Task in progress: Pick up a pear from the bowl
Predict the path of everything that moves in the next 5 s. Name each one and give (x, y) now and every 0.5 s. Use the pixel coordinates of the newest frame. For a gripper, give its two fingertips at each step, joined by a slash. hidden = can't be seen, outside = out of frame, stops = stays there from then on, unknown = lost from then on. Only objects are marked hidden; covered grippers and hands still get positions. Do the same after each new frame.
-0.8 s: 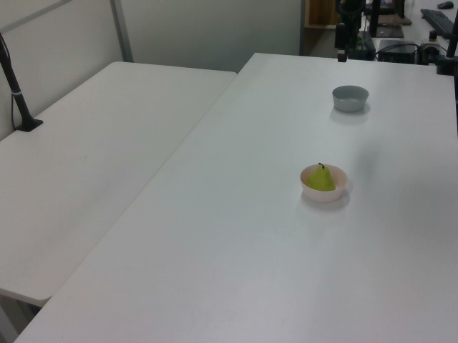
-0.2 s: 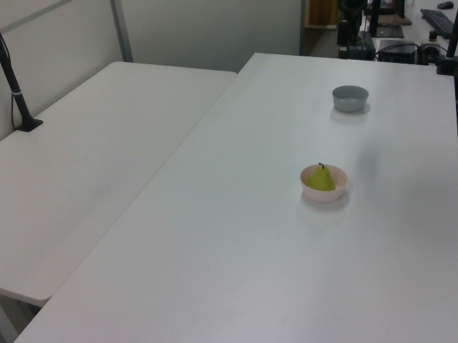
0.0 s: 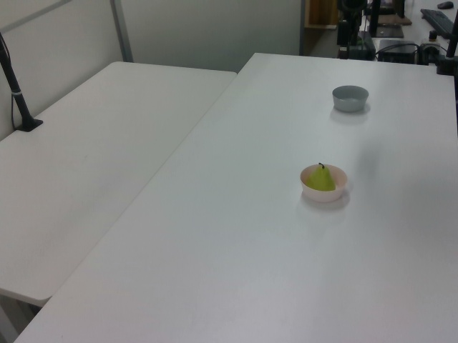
green pear: (321, 181) (321, 181) (321, 181) (321, 181) (321, 181) (321, 181) (320, 180) (319, 176) (317, 159) (312, 131) (321, 113)
gripper: (352, 46)/(344, 59) (345, 51)/(339, 65) (326, 74)/(326, 90) (325, 130)/(330, 149) (322, 155)/(328, 174) (323, 166)/(329, 182) (322, 167)/(328, 183) (320, 165)/(325, 178) (325, 150)/(330, 162) (319, 119)/(321, 130) (332, 99)/(330, 108)

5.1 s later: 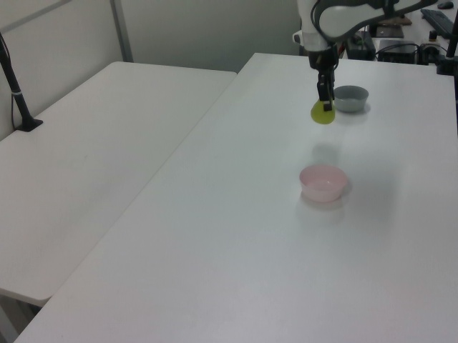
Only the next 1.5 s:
green pear: (323, 111) (315, 127) (312, 134) (312, 134)
gripper: (330, 101)/(328, 110) (320, 123)/(318, 133) (316, 107)/(312, 123) (347, 51)/(339, 64)

